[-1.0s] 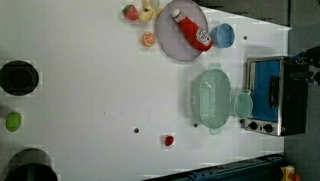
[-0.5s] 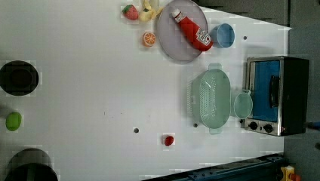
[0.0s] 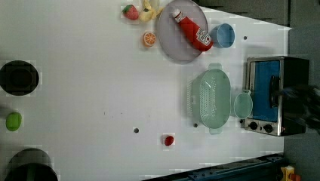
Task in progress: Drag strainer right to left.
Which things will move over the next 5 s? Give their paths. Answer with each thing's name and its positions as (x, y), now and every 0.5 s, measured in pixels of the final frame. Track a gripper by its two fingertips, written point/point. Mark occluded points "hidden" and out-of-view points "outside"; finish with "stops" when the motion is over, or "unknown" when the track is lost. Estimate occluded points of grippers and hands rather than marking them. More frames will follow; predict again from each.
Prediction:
green oval strainer: (210, 99) (210, 99) (210, 99) (210, 99) (208, 98) (194, 101) (178, 102) (163, 102) (146, 103) (131, 103) (122, 102)
black robot gripper: (277, 93)/(285, 118) (217, 101)/(224, 121) (208, 93)/(212, 114) (200, 86)/(201, 108) (198, 86)/(200, 108) (181, 90)/(184, 112) (163, 91)/(166, 115) (145, 90)/(147, 117) (126, 92)/(128, 119) (109, 89)/(111, 117) (107, 92)/(110, 120)

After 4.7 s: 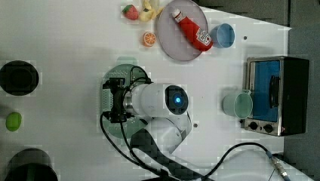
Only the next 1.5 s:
green oval strainer: (126, 101) (119, 102) (117, 103) (117, 103)
black robot gripper: (103, 86)/(103, 114) (109, 97)/(114, 124) (148, 88)/(159, 114) outside

